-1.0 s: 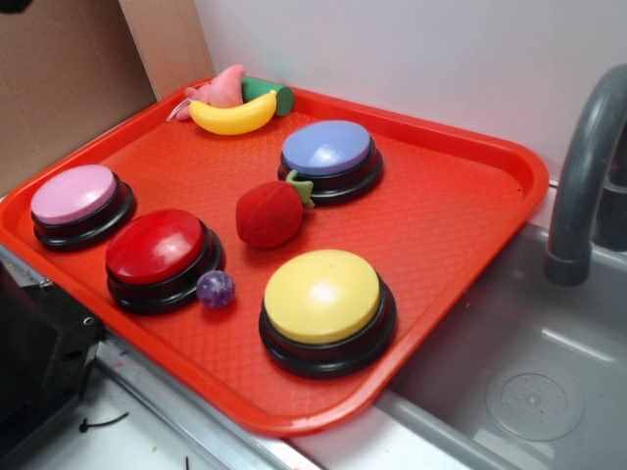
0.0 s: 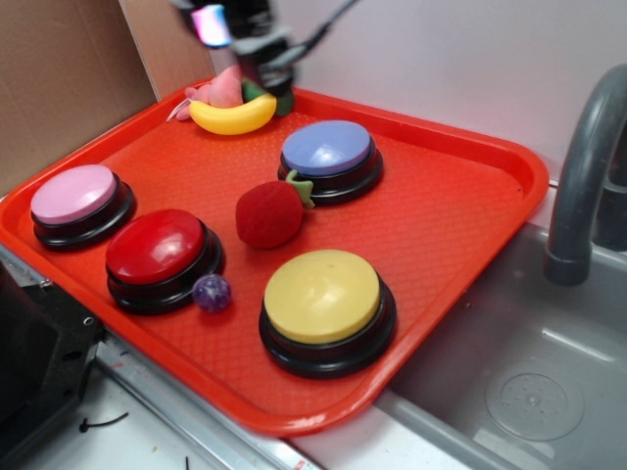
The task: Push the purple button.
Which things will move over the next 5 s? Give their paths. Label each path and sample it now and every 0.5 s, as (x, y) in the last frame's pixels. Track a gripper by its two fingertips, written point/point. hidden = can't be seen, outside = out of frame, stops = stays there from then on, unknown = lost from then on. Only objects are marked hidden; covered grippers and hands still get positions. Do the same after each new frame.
purple button with black base: (330, 164) (331, 164) (332, 164) (341, 157) stops
robot's right gripper: (227, 44)/(276, 76) (295, 92)/(353, 101) (281, 159)/(339, 179) (287, 169)/(343, 189) (279, 110)/(338, 122) (313, 128)/(371, 141) (304, 130)/(361, 145) (261, 60)/(318, 75) (240, 48)/(297, 58) (228, 29)/(287, 39) (200, 10)/(262, 16)

